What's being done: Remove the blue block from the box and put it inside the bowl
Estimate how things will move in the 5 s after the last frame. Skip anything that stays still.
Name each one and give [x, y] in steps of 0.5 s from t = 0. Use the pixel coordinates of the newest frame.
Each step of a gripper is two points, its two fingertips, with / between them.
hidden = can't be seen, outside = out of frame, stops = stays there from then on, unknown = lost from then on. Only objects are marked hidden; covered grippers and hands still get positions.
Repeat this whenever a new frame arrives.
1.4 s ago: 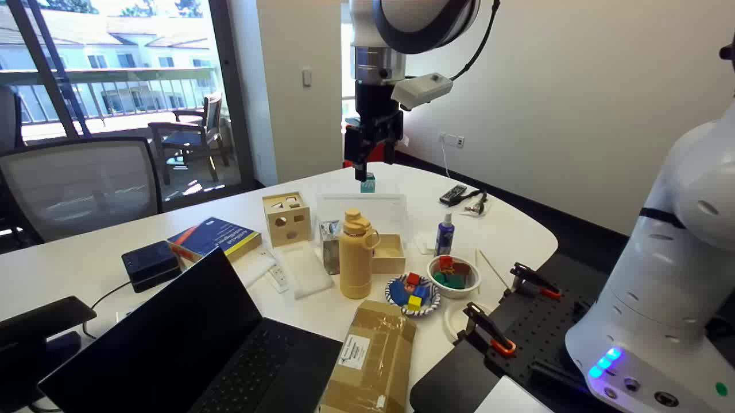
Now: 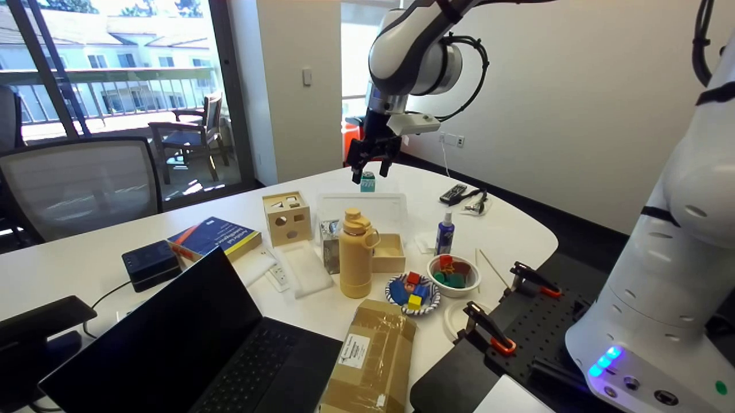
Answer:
gripper: [381, 176]/[357, 182] [391, 197]/[368, 199] [390, 226]/[366, 227] [395, 241]/[370, 241] [394, 249]/[369, 249] [393, 253]/[368, 253] [393, 253]/[368, 254] [392, 253]/[367, 253] [390, 253]/[365, 251] [390, 252]/[374, 251] [390, 253]/[374, 251]

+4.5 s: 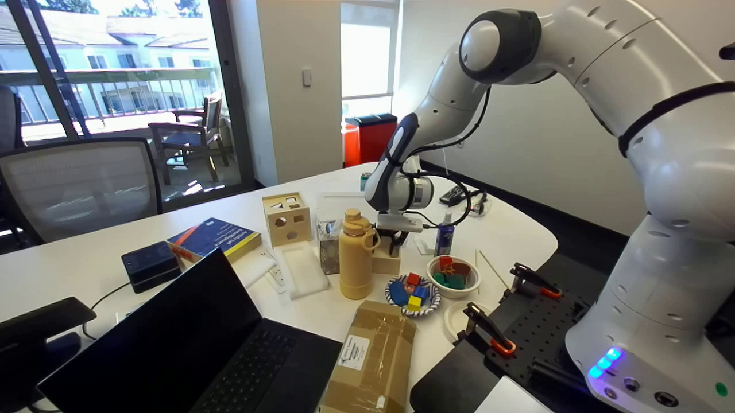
blue cylindrical block: hidden hidden hidden hidden [387, 253] [390, 251] [397, 249] [403, 247] [415, 253] [432, 264] [434, 267]
gripper: [390, 252]/[373, 251] [390, 253]/[375, 251] [386, 256]/[361, 251] [388, 256]/[364, 249] [393, 259]/[379, 257] [392, 264]/[382, 264] [391, 245]/[381, 246] [400, 236]/[390, 237] [428, 263]/[417, 263] [438, 268]/[428, 267] [443, 266]/[432, 265]

